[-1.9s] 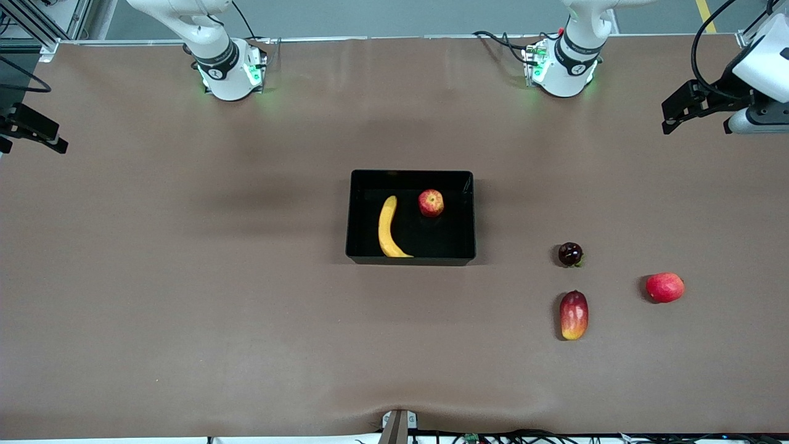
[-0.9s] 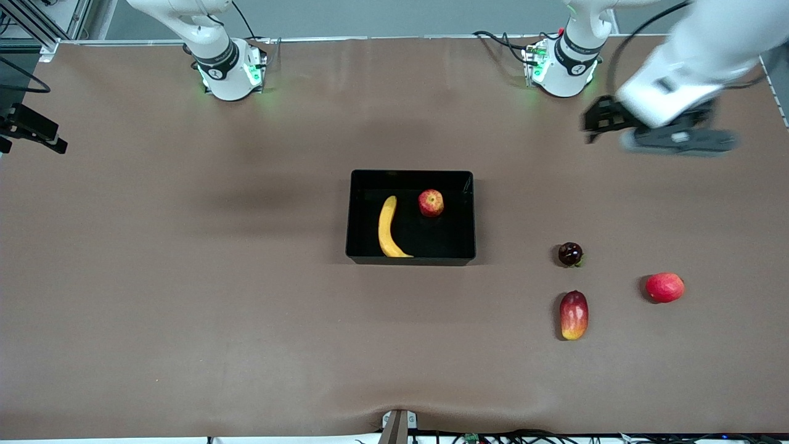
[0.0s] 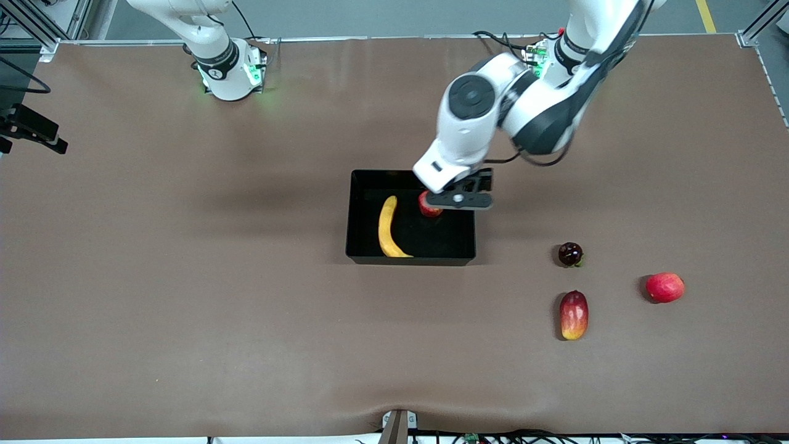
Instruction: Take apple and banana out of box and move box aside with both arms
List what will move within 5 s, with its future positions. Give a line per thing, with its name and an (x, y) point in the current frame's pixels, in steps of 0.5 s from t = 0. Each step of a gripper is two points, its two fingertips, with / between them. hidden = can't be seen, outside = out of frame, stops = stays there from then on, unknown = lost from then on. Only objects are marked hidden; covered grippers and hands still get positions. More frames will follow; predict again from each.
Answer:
red-yellow apple: (430, 202) (430, 202) (430, 202) (430, 202) (436, 206) (444, 212) (599, 249) (606, 267) (609, 287) (609, 296) (610, 298)
robot's left gripper: (434, 191)/(472, 193) (415, 196)/(449, 194) (411, 201)/(443, 198) (422, 200)/(447, 199) (419, 207)/(442, 205) (454, 214)/(482, 211) (558, 235)/(588, 233) (601, 269)/(629, 268) (600, 285)/(626, 285) (602, 296)/(627, 295) (602, 302)/(638, 300)
robot's right gripper: (12, 149)/(64, 149) (12, 150)/(64, 151) (13, 151)/(64, 152) (12, 151)/(63, 152) (12, 151)/(63, 152) (12, 151)/(62, 153) (14, 154)/(65, 155) (31, 170)/(79, 171) (26, 175)/(75, 176) stops

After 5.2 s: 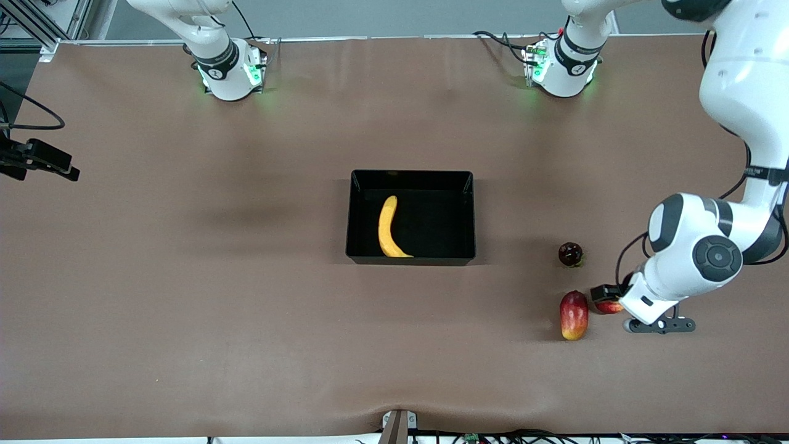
yellow banana: (391, 228) (391, 228) (391, 228) (391, 228) (391, 228) (392, 232) (401, 237) (457, 250) (548, 268) (601, 291) (632, 315)
robot's left gripper: (597, 299)/(634, 298) (500, 262)/(538, 254) (410, 226)/(446, 220) (382, 229)/(414, 225) (366, 227)/(398, 224) (374, 233)/(387, 232) (387, 234)/(400, 232) (432, 236)/(447, 234) (529, 244)/(545, 245) (607, 255)/(623, 258) (634, 286)/(650, 293)
robot's right gripper: (26, 176)/(75, 176) (24, 178)/(73, 179) (29, 182)/(78, 182) (53, 200)/(98, 201) (65, 208)/(109, 209) (87, 217)/(125, 218) (106, 218)/(142, 218) (198, 219)/(235, 219) (260, 228)/(296, 227) (314, 231)/(348, 229) (338, 233)/(357, 232)

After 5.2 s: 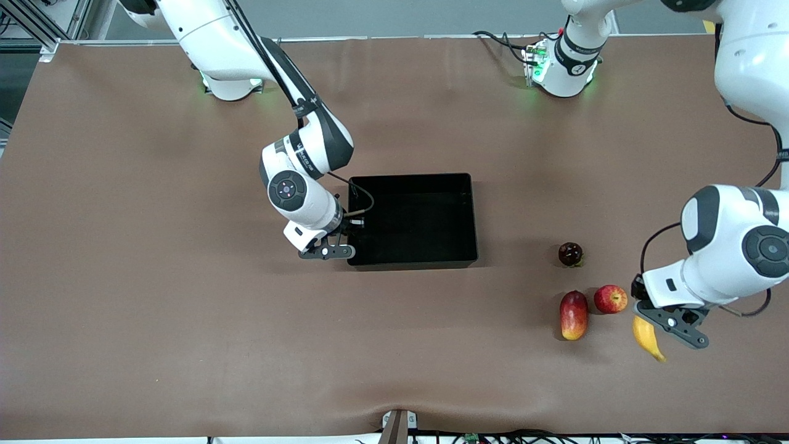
yellow banana: (647, 327) (644, 348) (633, 344) stops
black box: (412, 222) (396, 218) (330, 210) (267, 214) (203, 219) (170, 222) (176, 222) stops
robot's left gripper: (638, 305)/(653, 314) (639, 330)/(652, 340) (623, 331)/(634, 340) (623, 329)/(641, 343) (620, 326)/(653, 349) (639, 310)/(677, 331) (638, 280)/(680, 295) (636, 250)/(683, 258) (643, 210)/(694, 215) (660, 204)/(715, 205) (661, 183)/(718, 180)
robot's right gripper: (345, 232)/(353, 232) (333, 225)/(335, 225) (263, 221)/(266, 221) (153, 221)/(156, 221) (100, 228)/(102, 228) (114, 229)/(115, 229) (117, 228)/(121, 228) (64, 230)/(86, 217) outside/(32, 239) outside/(29, 252) (18, 263)/(57, 244)

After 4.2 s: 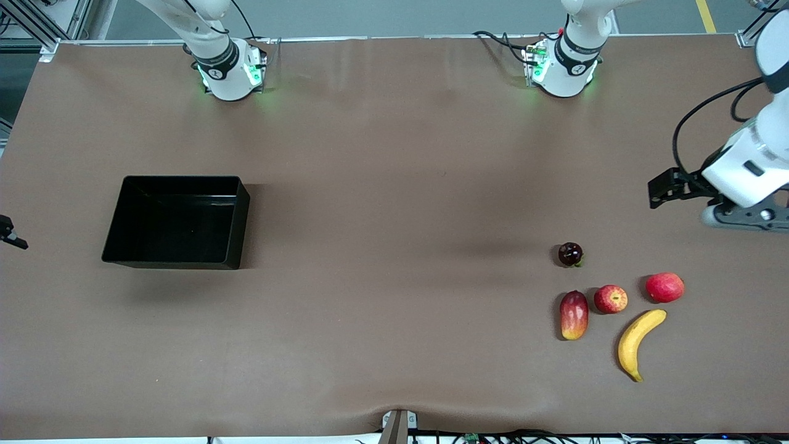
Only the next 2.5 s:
robot's left gripper: (651, 205)/(705, 209) (665, 199)/(720, 199) (656, 174)/(712, 170) (654, 143)/(708, 140) stops
robot's right gripper: outside/(24, 248) outside/(33, 254) (27, 240)/(67, 231) (55, 203)/(103, 206) (44, 171)/(91, 173) (10, 165)/(62, 166)

